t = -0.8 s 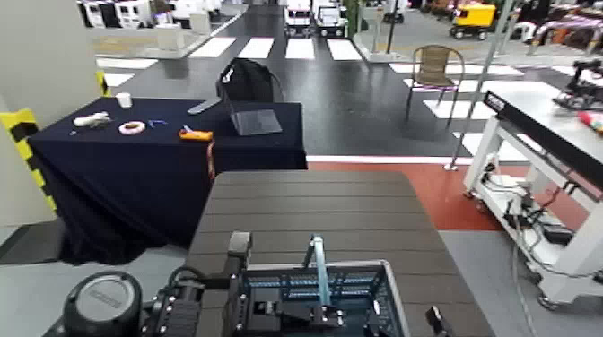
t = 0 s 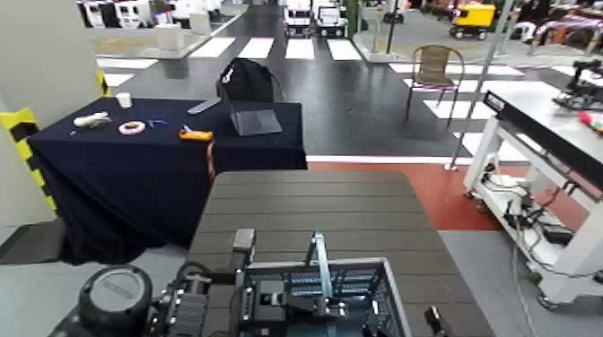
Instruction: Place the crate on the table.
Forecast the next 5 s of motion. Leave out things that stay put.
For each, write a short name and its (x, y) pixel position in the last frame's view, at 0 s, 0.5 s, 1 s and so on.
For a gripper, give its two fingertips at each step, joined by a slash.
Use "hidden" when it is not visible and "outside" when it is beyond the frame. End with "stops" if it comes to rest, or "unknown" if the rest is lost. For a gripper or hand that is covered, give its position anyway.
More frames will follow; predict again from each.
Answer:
blue plastic crate with handle: (322, 312) (330, 294) (333, 282) (333, 278) (330, 266) (328, 259) (329, 271) (330, 281) stops
robot's left gripper: (345, 309)/(346, 308) (354, 288)/(354, 287) (356, 274)/(357, 273) (353, 263)/(353, 262) (351, 246)/(351, 245) (350, 243)/(351, 243) (348, 244)/(349, 242) (346, 243)/(348, 241) (343, 255)/(351, 244) (319, 250)/(335, 236) (268, 215)/(295, 209)

